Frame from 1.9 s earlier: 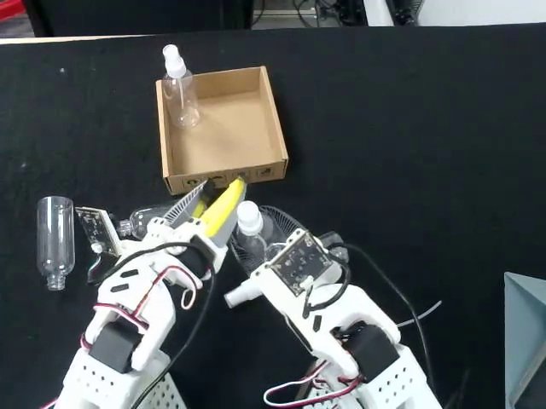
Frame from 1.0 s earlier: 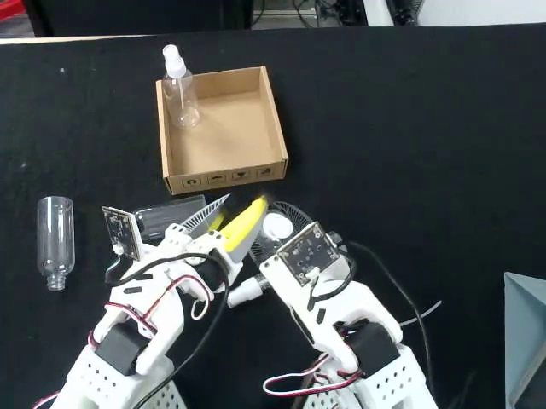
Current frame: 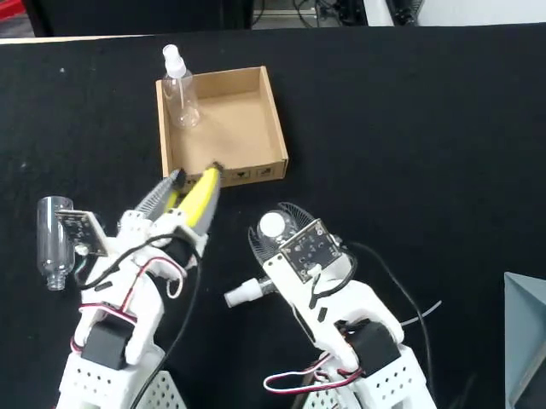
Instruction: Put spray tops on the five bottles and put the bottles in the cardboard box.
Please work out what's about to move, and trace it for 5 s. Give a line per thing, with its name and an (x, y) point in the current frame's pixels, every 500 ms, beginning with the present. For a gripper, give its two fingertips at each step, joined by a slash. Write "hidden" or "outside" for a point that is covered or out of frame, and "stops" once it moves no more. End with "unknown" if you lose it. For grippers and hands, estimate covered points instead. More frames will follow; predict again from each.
clear bottle with spray top: (274, 234) (274, 234) (283, 212) (293, 191) (302, 169) (259, 127) (225, 101) (209, 95) (198, 98) (183, 105) (181, 110)
clear bottle with spray top: (180, 89) (180, 89) (180, 89) (180, 89) (180, 89) (180, 89) (180, 89) (180, 89) (180, 89) (180, 89) (174, 80)
left gripper: (182, 169)/(218, 165) (123, 177)/(158, 164) (112, 185)/(146, 172) (102, 193)/(135, 180) (91, 201)/(123, 187) stops
right gripper: (250, 227)/(278, 203) (250, 227)/(278, 203) (256, 203)/(287, 178) (262, 179)/(296, 154) (268, 156)/(305, 130) (231, 123)/(268, 98) (200, 104)/(235, 85) (185, 97)/(218, 83) (176, 100)/(207, 86) (160, 109)/(193, 94) (156, 105)/(193, 95)

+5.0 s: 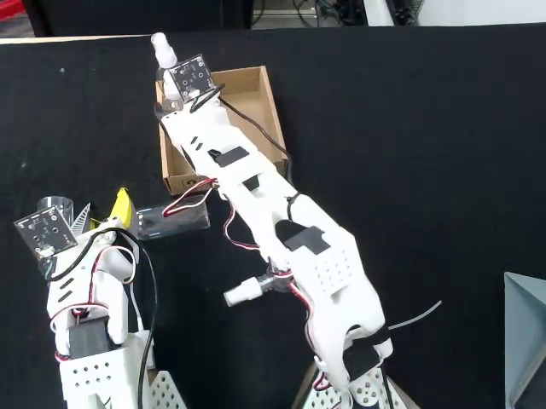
left gripper: (91, 201)/(123, 187) (91, 201)/(123, 187) (91, 201)/(123, 187) (91, 201)/(123, 187) (91, 201)/(123, 187) (91, 201)/(123, 187) (90, 202)/(122, 188) (75, 207)/(106, 191) (53, 230)/(84, 214) (20, 245)/(47, 224) (15, 248)/(39, 227)
right gripper: (156, 105)/(193, 95) (159, 109)/(197, 95) (162, 113)/(202, 95) (165, 114)/(206, 95) (168, 111)/(209, 92) (172, 108)/(211, 90) (182, 109)/(221, 91) (195, 127)/(232, 103) (177, 171)/(206, 139) (142, 218)/(159, 180) (134, 233)/(143, 196)

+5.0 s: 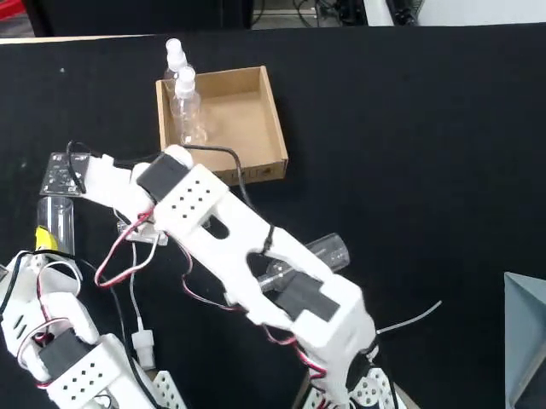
clear plastic bottle: (166, 219) (166, 219) (166, 219) (166, 220) (170, 224) (189, 226) (203, 229) (212, 232) (212, 234) (212, 238) (215, 238)
right gripper: (134, 233)/(143, 196) (142, 239)/(146, 201) (149, 242)/(150, 203) (153, 243)/(152, 206) (155, 242)/(155, 210) (170, 241)/(172, 210) (183, 243)/(186, 212) (189, 246)/(193, 213) (189, 249)/(194, 211) (189, 253)/(194, 215) (190, 252)/(195, 220)

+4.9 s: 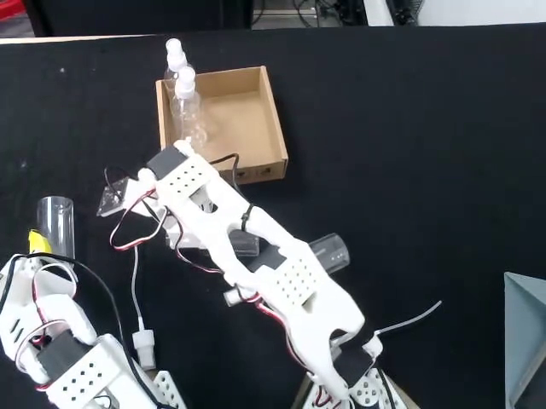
clear plastic bottle: (214, 239) (218, 235) (228, 232) (256, 226) (283, 221) (310, 193) (329, 182) (334, 180) stops
left gripper: (9, 252)/(32, 230) (9, 252)/(32, 230) (9, 252)/(32, 230) (9, 252)/(32, 230) (9, 252)/(32, 230) (37, 238)/(63, 217) (92, 223)/(121, 206) (163, 237)/(190, 237) (209, 259)/(231, 272) (224, 277)/(245, 298) (229, 283)/(246, 303)
right gripper: (190, 253)/(195, 221) (191, 249)/(196, 217) (200, 240)/(211, 210) (230, 227)/(250, 201) (259, 214)/(288, 193) (288, 187)/(322, 173) (308, 174)/(346, 170) (312, 172)/(351, 168) stops

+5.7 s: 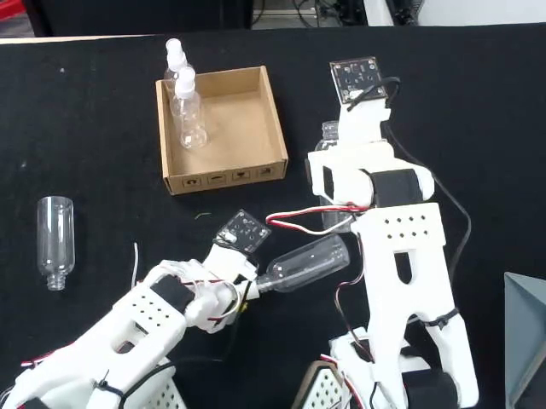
clear plastic bottle: (305, 264) (293, 239) (270, 214) (264, 208) (262, 205) (262, 205) (262, 205) (262, 205) (261, 205) (259, 204) (254, 191)
white spray top with tube: (256, 286) (246, 266) (226, 247) (221, 244) (218, 243) (218, 243) (218, 243) (218, 243) (215, 238) (206, 227) (197, 209)
left gripper: (234, 286)/(244, 303) (227, 268)/(235, 282) (206, 254)/(217, 266) (195, 252)/(204, 263) (193, 251)/(202, 264) (197, 248)/(212, 267) (194, 248)/(206, 260) (196, 248)/(208, 264) (190, 242)/(201, 258) (173, 224)/(180, 237) (159, 210)/(169, 219)

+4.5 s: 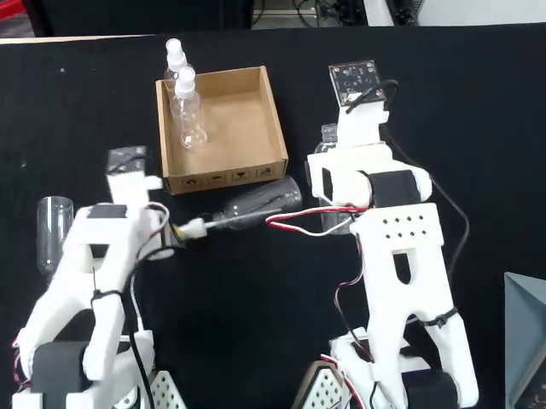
clear plastic bottle: (259, 204) (254, 191) (254, 191) (254, 191) (257, 195) (259, 196) (260, 219) (260, 258) (260, 296) (259, 305) (257, 306)
white spray top with tube: (206, 227) (197, 209) (197, 210) (197, 210) (202, 217) (202, 219) (199, 224) (195, 232) (190, 239) (176, 235) (160, 228)
left gripper: (173, 224)/(180, 237) (159, 210)/(169, 219) (140, 216)/(160, 202) (142, 215)/(168, 192) (166, 235)/(185, 205) (174, 239)/(187, 212) (173, 239)/(185, 216) (168, 239)/(180, 219) (163, 239)/(175, 222) (147, 236)/(158, 219) (129, 232)/(139, 214)

